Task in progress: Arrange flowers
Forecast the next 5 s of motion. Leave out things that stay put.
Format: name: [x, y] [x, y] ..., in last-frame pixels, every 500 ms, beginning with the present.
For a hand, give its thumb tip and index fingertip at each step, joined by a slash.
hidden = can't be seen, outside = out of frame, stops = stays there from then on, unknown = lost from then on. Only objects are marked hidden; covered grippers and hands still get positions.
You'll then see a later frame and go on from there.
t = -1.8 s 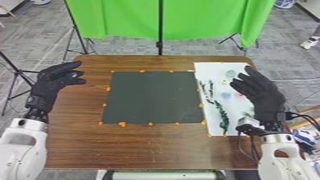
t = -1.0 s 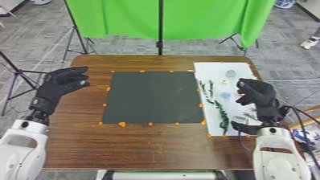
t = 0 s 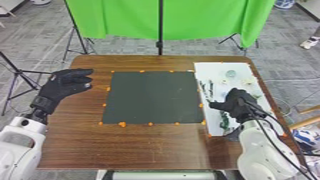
curved green leafy stem: [222, 116] [223, 117] [224, 117] [223, 118] [221, 118] [223, 117] [197, 99] [148, 92] [125, 95] [121, 99] [122, 100]
left robot hand: [93, 87]/[94, 71] [92, 88]/[93, 72] [92, 89]/[93, 73] [93, 90]/[94, 74] [94, 90]/[96, 75] [95, 90]/[97, 75] [83, 85]/[82, 69] [67, 86]/[64, 70] [67, 92]/[64, 77] [75, 96]/[73, 80] [78, 95]/[75, 80]
right robot hand: [210, 105]/[226, 96] [212, 108]/[228, 100] [215, 112]/[230, 104] [215, 118]/[227, 109] [215, 124]/[221, 115] [221, 125]/[221, 117] [195, 105]/[197, 96] [147, 97]/[148, 87] [122, 99]/[124, 89] [117, 101]/[120, 91] [121, 102]/[123, 93]

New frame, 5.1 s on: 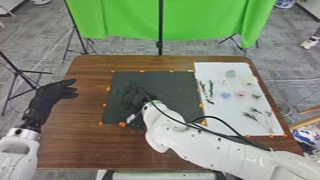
curved green leafy stem: [122, 100] [121, 102] [120, 111] stops
left robot hand: [78, 95]/[75, 80] [79, 95]/[77, 80] [79, 95]/[77, 80] [78, 95]/[76, 80] [78, 95]/[75, 80] [78, 95]/[75, 80] [78, 95]/[75, 80] [64, 91]/[59, 77] [46, 86]/[38, 74] [48, 97]/[39, 84] [52, 101]/[44, 87]
right robot hand: [122, 102]/[123, 93] [123, 102]/[125, 92] [123, 104]/[126, 91] [116, 110]/[118, 98] [109, 113]/[111, 103] [107, 113]/[110, 102] [109, 110]/[112, 100] [128, 86]/[131, 75] [151, 57]/[154, 46] [241, 75]/[257, 72] [246, 108]/[263, 104]

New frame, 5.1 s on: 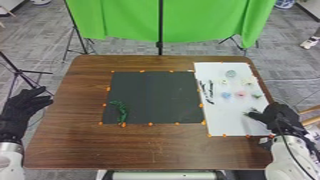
branched olive-green sprig: [259, 118] [259, 118] [262, 119] [263, 118] [263, 118] [263, 118] [263, 118] [242, 98] [177, 96] [162, 102] [147, 107]
right robot hand: [247, 114]/[264, 110] [250, 118]/[261, 112] [254, 116]/[262, 109] [261, 106]/[271, 98] [259, 113]/[277, 102] [259, 124]/[274, 111] [266, 123]/[270, 114] [242, 102]/[246, 95] [179, 98]/[182, 91] [164, 101]/[167, 94] [148, 104]/[152, 97]

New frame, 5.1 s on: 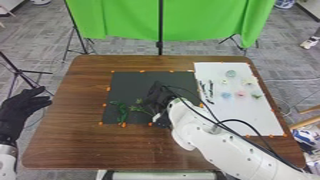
dark forked stem: [207, 92] [207, 92] [207, 92] [207, 92] [207, 92] hidden [207, 92] [207, 92] hidden [202, 87] [190, 89]
right robot hand: [145, 104]/[149, 98] [145, 106]/[154, 99] [146, 109]/[159, 100] [145, 112]/[157, 102] [150, 108]/[161, 98] [181, 83]/[197, 72] [193, 83]/[207, 73] [201, 89]/[207, 80] [201, 93]/[203, 84] [197, 88]/[199, 81] [186, 90]/[188, 83]

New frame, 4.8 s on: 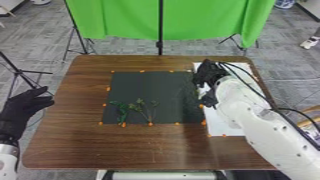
dark forked stem: [198, 82] [178, 100] [174, 105] [172, 108] [170, 109] [170, 109] [170, 109] [170, 109] [170, 109] [170, 109] hidden
left robot hand: [54, 102]/[47, 87] [55, 102]/[49, 88] [56, 102]/[50, 87] [56, 102]/[50, 87] [56, 102]/[50, 87] [57, 102]/[51, 87] [58, 102]/[52, 87] [60, 102]/[53, 87] [56, 103]/[48, 88] [61, 102]/[53, 87] [67, 100]/[60, 85]
right robot hand: [194, 83]/[195, 75] [174, 100]/[176, 93] [172, 104]/[175, 97] [172, 107]/[176, 99] [186, 89]/[194, 80] [211, 84]/[219, 76] [221, 95]/[226, 88] [220, 99]/[224, 93] [208, 61]/[211, 54] [138, 51]/[137, 41] [107, 81]/[103, 73]

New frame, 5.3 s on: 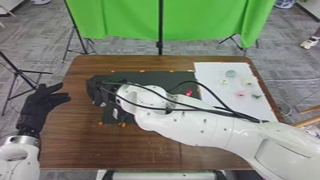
light blue flower: [102, 103] [106, 106] [111, 108] [114, 108] stops
left robot hand: [70, 99]/[63, 84] [73, 97]/[66, 83] [74, 96]/[67, 82] [73, 98]/[66, 84] [71, 100]/[63, 85] [71, 102]/[64, 87] [73, 103]/[66, 88] [75, 103]/[68, 89] [75, 104]/[69, 89] [75, 104]/[68, 90] [73, 105]/[66, 91]
right robot hand: [97, 104]/[90, 97] [101, 107]/[95, 100] [105, 110]/[99, 102] [109, 106]/[103, 97] [122, 74]/[119, 63] [195, 26]/[195, 15] [222, 60]/[229, 52] [228, 81]/[235, 75] [231, 87]/[240, 82] [235, 95]/[240, 91] [239, 92]/[242, 87]

